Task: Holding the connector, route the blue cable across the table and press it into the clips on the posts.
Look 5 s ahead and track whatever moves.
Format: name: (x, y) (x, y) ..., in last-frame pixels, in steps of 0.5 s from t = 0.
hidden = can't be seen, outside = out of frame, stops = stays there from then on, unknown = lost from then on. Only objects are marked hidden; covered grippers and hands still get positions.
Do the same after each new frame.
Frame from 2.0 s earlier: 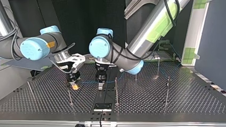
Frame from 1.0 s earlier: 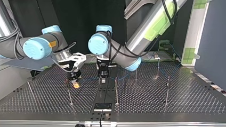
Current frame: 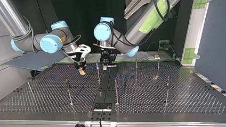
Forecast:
blue cable with connector: (136, 69) (136, 68) (136, 68) (136, 68) (136, 67) (135, 68) (134, 68) (133, 69) (132, 69) (131, 69) (130, 68)
robot's left gripper: (105, 69) (106, 63) (103, 65) (105, 64) (104, 64) (105, 67) (107, 73) (107, 72) (106, 72) (104, 65) (93, 60)
robot's right gripper: (84, 70) (86, 66) (88, 63) (88, 60) (87, 60) (85, 62) (80, 65) (77, 67) (75, 67) (74, 67) (72, 67)

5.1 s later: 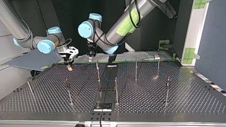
blue cable with connector: (129, 68) (129, 68) (129, 68) (129, 69) (129, 69) (129, 69) (129, 69) (127, 69) (125, 70) (124, 71) (123, 71)
robot's left gripper: (91, 59) (90, 60) (89, 64) (88, 65) (87, 66) (88, 66) (86, 67) (85, 70) (82, 73) (81, 75) (80, 77)
robot's right gripper: (72, 67) (70, 66) (70, 66) (70, 66) (70, 66) (71, 67) (71, 67) (67, 71) (63, 74) (59, 77) (56, 79)

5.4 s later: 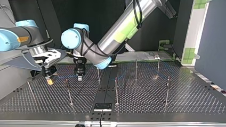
robot's left gripper: (80, 80) (83, 88) (84, 88) (82, 86) (83, 83) (79, 80) (80, 73) (84, 74) (85, 71) (88, 67) (92, 59)
robot's right gripper: (54, 79) (50, 83) (48, 83) (48, 83) (48, 83) (49, 83) (49, 83) (50, 82) (50, 82) (51, 82) (52, 82)

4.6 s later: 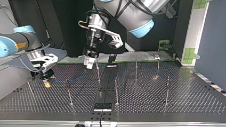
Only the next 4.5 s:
robot's left gripper: (88, 66) (94, 57) (100, 52) (106, 47) (112, 43) (119, 37) (123, 32) stops

